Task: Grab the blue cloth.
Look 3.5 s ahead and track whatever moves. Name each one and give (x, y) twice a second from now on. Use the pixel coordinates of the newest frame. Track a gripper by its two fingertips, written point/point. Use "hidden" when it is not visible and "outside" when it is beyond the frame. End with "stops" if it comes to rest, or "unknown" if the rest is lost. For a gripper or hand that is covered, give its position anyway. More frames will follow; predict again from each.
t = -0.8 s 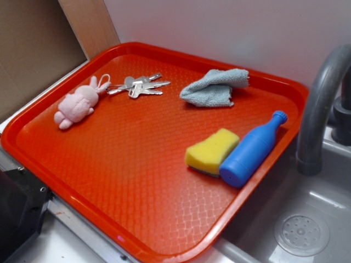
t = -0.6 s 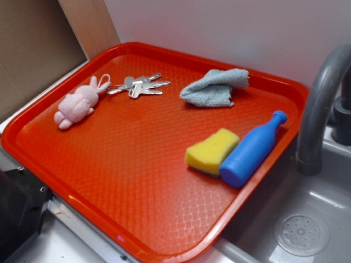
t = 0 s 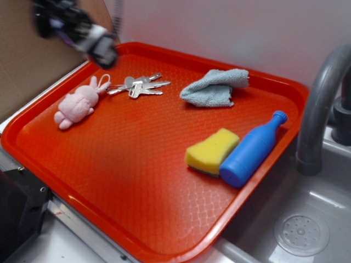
light blue cloth: (214, 88) (213, 88) (209, 89) (207, 89) (208, 90) (208, 90) (206, 88) (203, 87)
black robot gripper: (109, 67)/(101, 60) (201, 98)/(194, 89) (214, 104)/(204, 93) (202, 91)/(192, 79) (175, 63)/(165, 55) (157, 48)/(146, 41) (172, 78)/(163, 69) (187, 108)/(180, 97)

